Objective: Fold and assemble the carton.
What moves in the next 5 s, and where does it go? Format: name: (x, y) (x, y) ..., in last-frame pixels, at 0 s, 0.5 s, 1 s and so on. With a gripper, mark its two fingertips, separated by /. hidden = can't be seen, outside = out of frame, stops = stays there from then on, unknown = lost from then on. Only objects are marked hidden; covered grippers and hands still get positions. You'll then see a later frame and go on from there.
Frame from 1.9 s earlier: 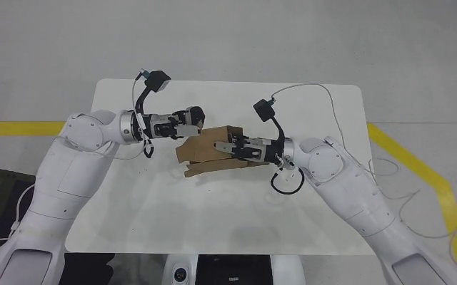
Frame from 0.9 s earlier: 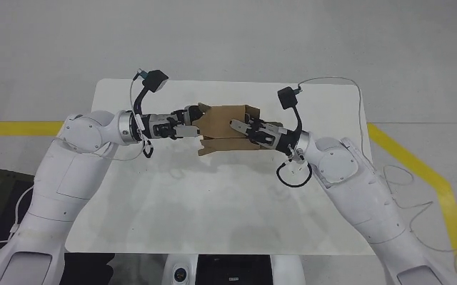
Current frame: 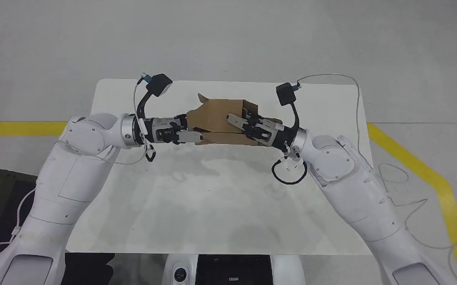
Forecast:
brown cardboard carton: (228, 122) (230, 112) (229, 107) (225, 107) (226, 106) (234, 108) (236, 121) (236, 129) (234, 129) (229, 131) (224, 133)
robot's left gripper: (205, 120)/(200, 137) (211, 130)/(205, 149) (217, 140)/(211, 161) (215, 135)/(209, 155) (213, 133)/(207, 153) (211, 131)/(205, 151) (190, 110)/(192, 123) (184, 108)/(194, 118) (191, 116)/(200, 127) stops
robot's right gripper: (227, 117)/(227, 116) (232, 106)/(232, 106) (227, 102)/(227, 102) (218, 110)/(218, 110) (217, 112)/(217, 112) (231, 102)/(231, 102) (236, 122)/(236, 122) (236, 128)/(236, 128) (235, 126)/(235, 126) (228, 131)/(228, 130) (219, 136)/(219, 136)

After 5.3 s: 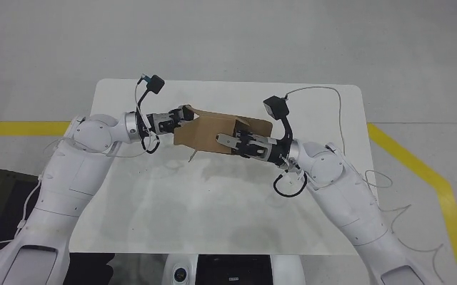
brown cardboard carton: (221, 133) (227, 124) (232, 116) (235, 110) (231, 117) (226, 125) (223, 127) (223, 127) (223, 141) (224, 139) (226, 133)
robot's left gripper: (192, 113)/(199, 124) (192, 112)/(198, 122) (190, 112)/(197, 122) (199, 121)/(208, 136) (194, 115)/(201, 129) (194, 115)/(201, 129) (196, 116)/(202, 130) (197, 118)/(203, 132) (180, 103)/(188, 112) (183, 104)/(190, 114) (185, 108)/(192, 119)
robot's right gripper: (217, 137)/(216, 137) (216, 138)/(216, 137) (227, 124)/(227, 124) (232, 113)/(232, 113) (227, 122)/(227, 122) (220, 130)/(220, 130) (219, 131)/(219, 131) (219, 131)/(219, 131) (221, 142)/(221, 142) (219, 141)/(219, 140) (222, 137)/(222, 137)

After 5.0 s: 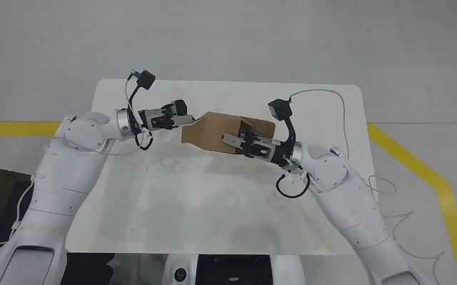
robot's left gripper: (185, 108)/(192, 119) (189, 112)/(195, 125) (194, 118)/(200, 133) (197, 121)/(203, 139) (181, 108)/(188, 120) (189, 117)/(196, 133) (193, 119)/(200, 136) (178, 106)/(185, 120) (182, 105)/(191, 127) (176, 103)/(193, 126) (176, 104)/(193, 124)

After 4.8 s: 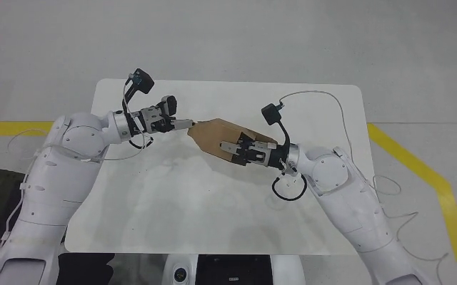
brown cardboard carton: (227, 140) (225, 139) (221, 144) (218, 142) (217, 140) (215, 142) (221, 137) (225, 135) (220, 138) (228, 138) (230, 136)
robot's left gripper: (175, 103)/(192, 124) (173, 102)/(188, 122) (169, 96)/(182, 111) (183, 105)/(192, 124) (187, 113)/(196, 135) (192, 115)/(201, 139) (176, 104)/(186, 124) (185, 112)/(194, 134) (193, 119)/(201, 145) (178, 109)/(188, 129) (173, 105)/(181, 126)
robot's right gripper: (220, 145)/(220, 145) (221, 142)/(221, 142) (215, 150)/(215, 149) (213, 147)/(213, 147) (213, 146)/(213, 146) (211, 147)/(211, 147) (221, 141)/(221, 141) (220, 140)/(220, 140) (213, 143)/(213, 143) (222, 142)/(222, 141) (225, 141)/(225, 140)

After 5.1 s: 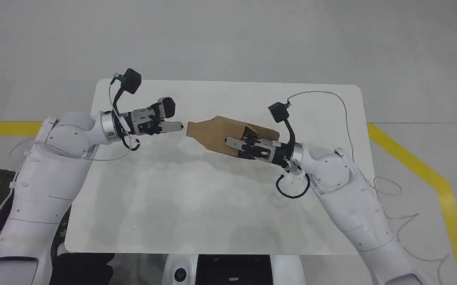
brown cardboard carton: (231, 136) (228, 139) (224, 140) (222, 140) (221, 142) (221, 143) (221, 143) (223, 145) (225, 155) (227, 160) (227, 159)
robot's left gripper: (173, 105)/(181, 127) (176, 108)/(189, 132) (184, 113)/(196, 136) (189, 116)/(199, 141) (192, 118)/(199, 143) (192, 122)/(195, 141) (198, 123)/(200, 142) (186, 114)/(190, 134) (184, 110)/(191, 146) (192, 120)/(201, 162) (201, 127)/(207, 170)
robot's right gripper: (225, 140)/(225, 140) (220, 142)/(220, 142) (214, 144)/(214, 144) (211, 145)/(211, 145) (211, 146)/(211, 146) (212, 147)/(212, 147) (209, 149)/(209, 149) (215, 148)/(215, 148) (216, 158)/(217, 158) (217, 157)/(221, 159) (230, 160)/(240, 156)

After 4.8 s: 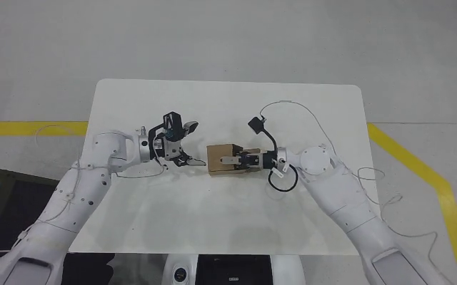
robot's left gripper: (196, 123)/(204, 165) (206, 131)/(212, 174) (209, 134)/(215, 176) (212, 134)/(219, 175) (213, 136)/(220, 177) (216, 139)/(220, 180) stops
robot's right gripper: (223, 160)/(231, 160) (237, 164)/(249, 154) (243, 159)/(244, 158) (242, 175)/(243, 175) (247, 173)/(247, 173) (239, 167)/(239, 167) (230, 162)/(230, 162) (242, 159)/(242, 159) (247, 151)/(247, 151) (242, 158)/(242, 158) (235, 161)/(235, 161)

